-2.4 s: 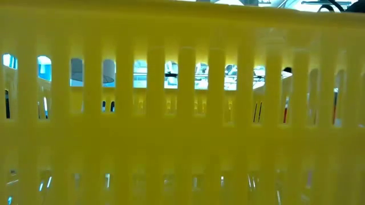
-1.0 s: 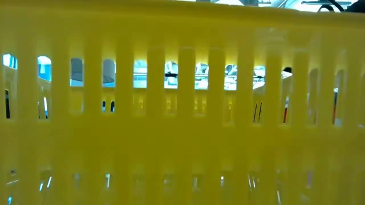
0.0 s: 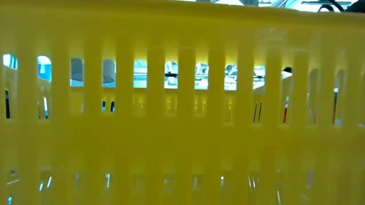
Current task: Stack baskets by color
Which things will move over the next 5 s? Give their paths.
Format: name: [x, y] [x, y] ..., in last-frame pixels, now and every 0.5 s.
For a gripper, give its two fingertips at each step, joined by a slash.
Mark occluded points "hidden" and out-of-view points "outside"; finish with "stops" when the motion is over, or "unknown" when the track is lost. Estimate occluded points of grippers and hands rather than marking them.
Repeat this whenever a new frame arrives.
black slotted basket: hidden hidden hidden hidden hidden hidden hidden hidden [38, 81] [66, 65] hidden
left gripper: outside outside outside outside outside outside [22, 86]/[36, 82] [27, 83]/[33, 83] [36, 66]/[41, 66] [51, 54]/[56, 54] outside

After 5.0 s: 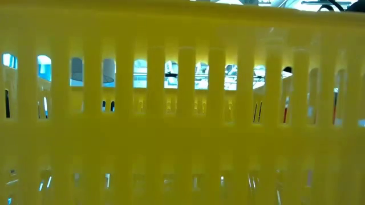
black slotted basket: hidden hidden [174, 48] [180, 69] [176, 87] [173, 96] [172, 106] stops
left gripper: outside outside [157, 46]/[160, 46] [157, 64]/[160, 64] [153, 81]/[156, 80] [151, 90]/[155, 88] [148, 94]/[157, 92] [147, 90]/[159, 88] [145, 79]/[158, 76] [139, 75]/[152, 72] [130, 78]/[144, 73]

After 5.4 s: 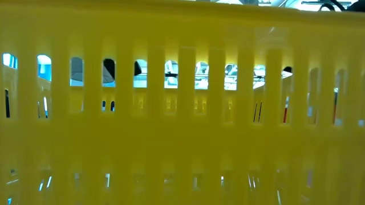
yellow slotted basket: [184, 140] [184, 140] [184, 140] [184, 140] [184, 140] [184, 140] [184, 140] [184, 140] [187, 132] [203, 94] [219, 56]
left gripper: [123, 80]/[138, 74] [118, 79]/[133, 75] [114, 79]/[128, 75] [109, 79]/[123, 76] [113, 82]/[125, 80] [115, 84]/[126, 81] stops
right gripper: outside outside outside outside outside [208, 48]/[234, 48] [209, 76]/[238, 74] [216, 100]/[238, 100] [219, 111]/[235, 111] [231, 81]/[243, 81] [243, 52]/[250, 52]

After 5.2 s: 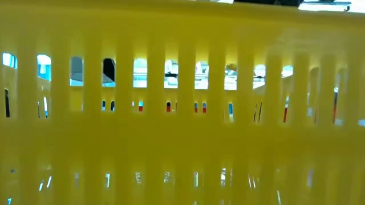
yellow slotted basket: [225, 41] [237, 47] [249, 67] [250, 85] [249, 101] [248, 109] hidden hidden hidden hidden hidden
right gripper: [248, 40]/[253, 40] [259, 48]/[264, 48] [265, 65]/[270, 65] [266, 81]/[270, 81] [265, 94]/[270, 94] [264, 101]/[268, 101] stops

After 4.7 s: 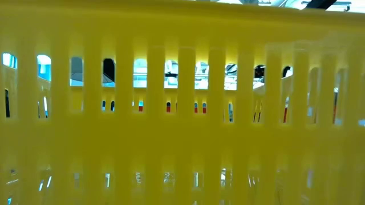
right gripper: [262, 104]/[267, 104] [263, 101]/[270, 101] [262, 101]/[271, 101] [261, 101]/[271, 101] [260, 100]/[273, 100] [263, 93]/[277, 93] [270, 81]/[285, 81] [271, 76]/[286, 77] [272, 73]/[287, 76] [272, 73]/[287, 75] [271, 88]/[287, 91]

